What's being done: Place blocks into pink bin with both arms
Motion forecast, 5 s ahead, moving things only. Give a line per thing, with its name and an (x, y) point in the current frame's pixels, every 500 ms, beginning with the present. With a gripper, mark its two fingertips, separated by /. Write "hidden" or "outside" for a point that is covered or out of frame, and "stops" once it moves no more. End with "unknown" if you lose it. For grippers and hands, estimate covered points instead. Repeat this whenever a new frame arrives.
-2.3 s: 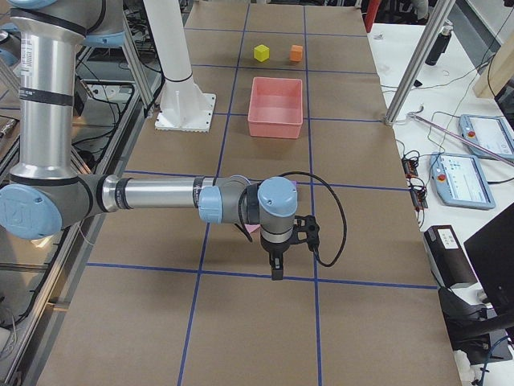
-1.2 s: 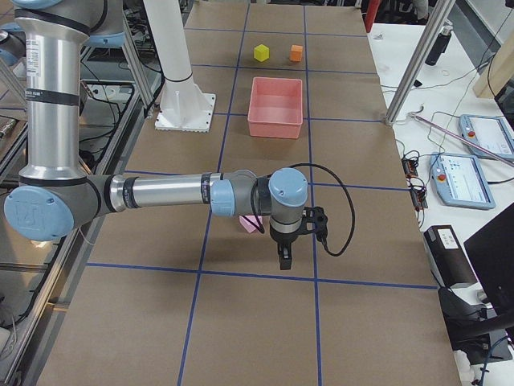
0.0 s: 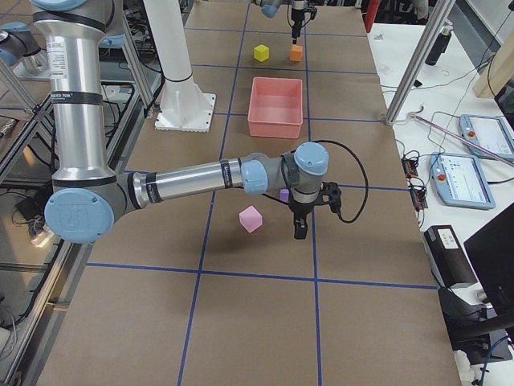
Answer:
orange block: (296, 53) (296, 53) (296, 55) (295, 59) (292, 65) (284, 78) (276, 92) (270, 102) stops
robot's left gripper: (297, 36)/(293, 43) (297, 45)/(294, 52) (295, 49)/(292, 56) (296, 49)/(294, 53) (288, 63)/(288, 67) (276, 77)/(276, 82) (279, 64)/(277, 70) (277, 45)/(270, 52) (273, 39)/(264, 46) (269, 43)/(260, 49) (266, 51)/(257, 57)

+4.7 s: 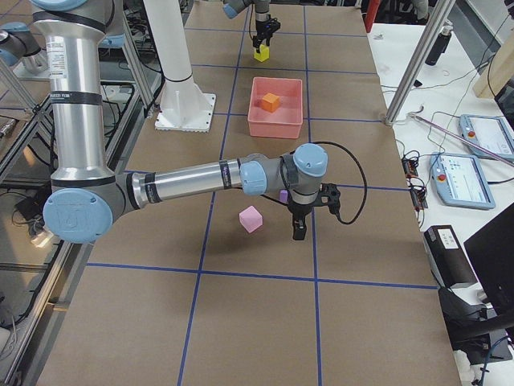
yellow block: (261, 53) (261, 53) (262, 54) (268, 63) (272, 72) (272, 80) (272, 89) (271, 93) stops
purple block: (288, 191) (288, 191) (288, 191) (288, 191) (288, 191) (288, 191) (288, 191) (288, 190) (288, 189) (289, 183) (291, 174)
robot's left gripper: (267, 46)/(258, 53) (266, 53)/(258, 60) (266, 56)/(260, 60) (274, 58)/(270, 63) (275, 74)/(273, 80) (282, 63)/(277, 70) (289, 42)/(282, 48) (291, 37)/(283, 43) stops
robot's right gripper: (294, 213)/(296, 237) (293, 213)/(296, 238) (293, 213)/(296, 238) (293, 213)/(296, 237) (295, 211)/(299, 235) (296, 201)/(299, 224) (293, 184)/(293, 205) (289, 176)/(288, 195) (289, 177)/(289, 195) (287, 183)/(287, 200) (290, 170)/(290, 182)

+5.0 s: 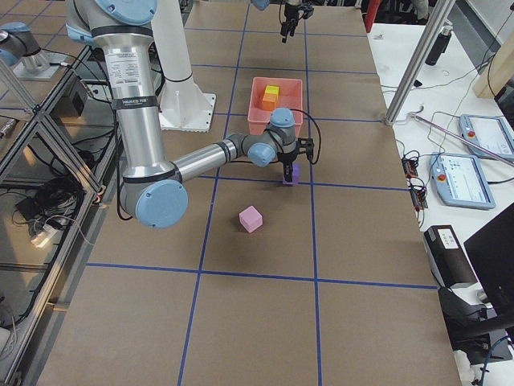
purple block: (291, 174) (286, 151) (281, 129) (279, 119) stops
robot's right gripper: (290, 170)/(290, 181) (296, 119)/(294, 131) (291, 87)/(286, 104) (288, 105)/(282, 120) (281, 136)/(279, 151) (269, 165)/(274, 181) (256, 193)/(266, 211) (248, 208)/(259, 225) (246, 209)/(258, 226) (246, 207)/(258, 224) (245, 205)/(257, 222)

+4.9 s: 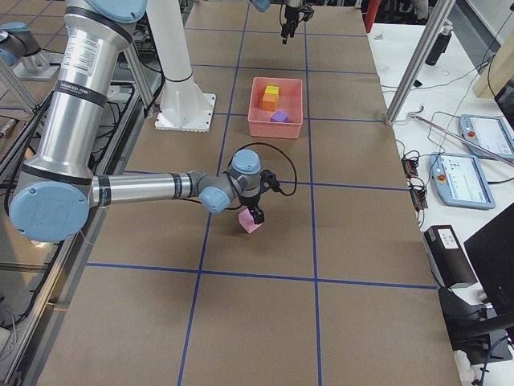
pink block: (251, 219) (250, 220) (250, 220) (260, 193) (282, 138) (284, 121) (284, 106) (284, 98) stops
robot's left gripper: (291, 39)/(284, 45) (291, 39)/(283, 45) (291, 39)/(283, 45) (291, 39)/(283, 45) (290, 39)/(283, 46) (290, 40)/(284, 46) (291, 40)/(284, 46) (291, 39)/(284, 45) (297, 27)/(291, 34) (304, 7)/(296, 14) outside/(291, 3)
robot's right gripper: (245, 204)/(257, 222) (245, 208)/(256, 226) (246, 212)/(257, 229) (257, 190)/(264, 202) (287, 118)/(286, 132) (290, 75)/(286, 89) (282, 80)/(275, 98) (285, 112)/(283, 128) (297, 165)/(303, 184) (293, 227)/(305, 252) (283, 246)/(294, 273)

